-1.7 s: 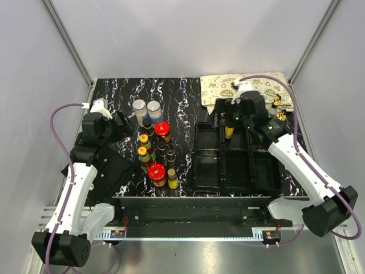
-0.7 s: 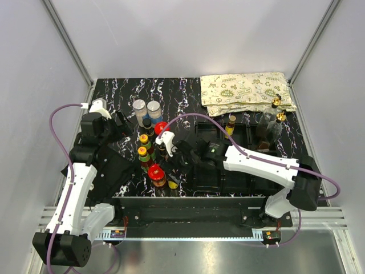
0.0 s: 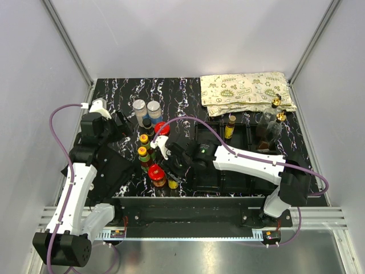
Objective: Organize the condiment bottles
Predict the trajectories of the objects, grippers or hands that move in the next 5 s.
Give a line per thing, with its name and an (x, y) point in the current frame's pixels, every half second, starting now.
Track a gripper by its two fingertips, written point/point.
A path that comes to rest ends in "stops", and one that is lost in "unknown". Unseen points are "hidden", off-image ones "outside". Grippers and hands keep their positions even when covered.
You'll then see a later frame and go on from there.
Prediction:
small yellow-label bottle: (173, 179) (183, 159) (192, 143) hidden (239, 138) stops
left gripper: (127, 119)/(132, 134) (127, 119)/(132, 134) (127, 119)/(132, 134) (127, 119)/(132, 134) (127, 119)/(132, 134) (127, 119)/(132, 134) (127, 119)/(133, 134) (128, 118)/(134, 134) (135, 123)/(143, 138) (139, 129)/(148, 140) (139, 133)/(147, 140)
right gripper: (176, 178)/(168, 172) (186, 158)/(179, 152) (201, 141)/(194, 136) (235, 138)/(228, 134) (242, 135)/(235, 132) (244, 135)/(236, 131) (244, 136)/(233, 131) (244, 139)/(229, 132) (243, 142)/(228, 134) (243, 143)/(228, 137) (243, 144)/(228, 139)

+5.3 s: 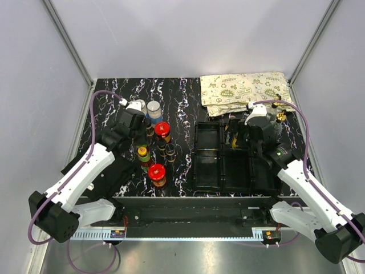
yellow-capped red sauce bottle: (145, 144) (138, 127) (163, 118) (197, 112) (210, 116) (210, 126) stops
left gripper: (139, 136)/(146, 140) (131, 117)/(140, 120) (157, 106)/(166, 108) (193, 99)/(201, 100) (206, 104)/(215, 105) (207, 114)/(216, 116) (208, 112)/(218, 115) (200, 111)/(220, 117) (183, 116)/(202, 122) (155, 129)/(173, 136) (140, 140)/(158, 148)
right gripper: (242, 145)/(228, 140) (242, 145)/(228, 141) (244, 146)/(231, 141) (247, 147)/(235, 140) (252, 146)/(241, 139) (252, 146)/(241, 139) (252, 146)/(241, 139) (251, 147)/(240, 140) (246, 149)/(234, 143) (241, 151)/(229, 145) (240, 151)/(227, 146)

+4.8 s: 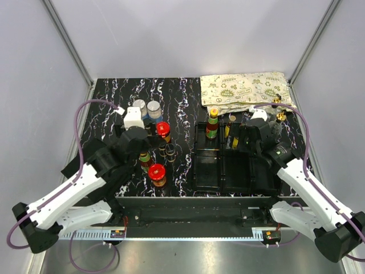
yellow-capped red sauce bottle: (145, 159) (145, 159) (145, 159) (144, 160) (143, 143) (166, 141) (196, 134) (207, 126) (205, 131) stops
left gripper: (141, 136)/(160, 144) (138, 145)/(155, 153) (138, 151)/(149, 156) (138, 151)/(147, 155) (136, 134)/(145, 138) (159, 130)/(167, 133) (191, 122)/(200, 125) (203, 114)/(211, 117) (202, 120)/(210, 124) (201, 123)/(210, 126) (196, 121)/(215, 132)
right gripper: (241, 151)/(228, 146) (240, 151)/(226, 146) (239, 152)/(226, 147) (239, 152)/(226, 148) (241, 153)/(227, 148) (244, 154)/(232, 147) (248, 154)/(236, 146) (249, 154)/(236, 146) (249, 155)/(236, 147) stops

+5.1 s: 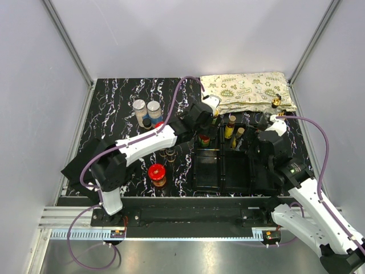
left gripper: (196, 120)/(216, 132) (192, 119)/(211, 128) (169, 121)/(186, 127) (146, 131)/(164, 138) (154, 143)/(171, 151) (161, 145)/(176, 155) (163, 145)/(177, 153) (166, 146)/(175, 152) (171, 147)/(179, 151) (180, 147)/(187, 152) (195, 152)/(201, 158)

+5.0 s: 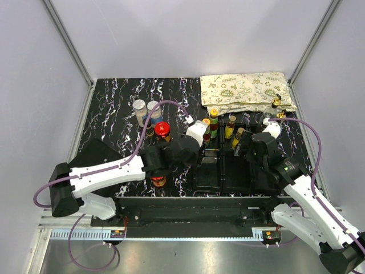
left gripper: (193, 152)/(200, 158) (206, 154)/(213, 160) (211, 154)/(218, 160) (211, 153)/(219, 158) (208, 149)/(221, 164) (197, 141)/(211, 157) (165, 138)/(180, 147) (155, 139)/(172, 145) (156, 140)/(172, 147) (160, 142)/(168, 146) (174, 145)/(182, 150)

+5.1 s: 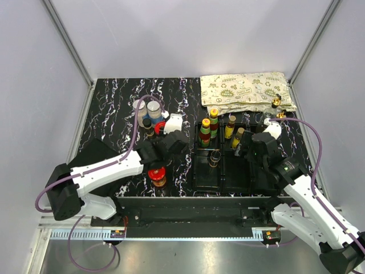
black-lidded spice jar: hidden (200, 152) (204, 159) stops
left gripper: (176, 145)/(184, 150) (191, 146)/(198, 153) (201, 153)/(207, 159) (201, 154)/(208, 160) (201, 153)/(208, 161) (196, 146)/(209, 168) (179, 137)/(194, 154) (151, 127)/(168, 133) (144, 124)/(160, 130) (143, 123)/(155, 127) (144, 122)/(153, 125)

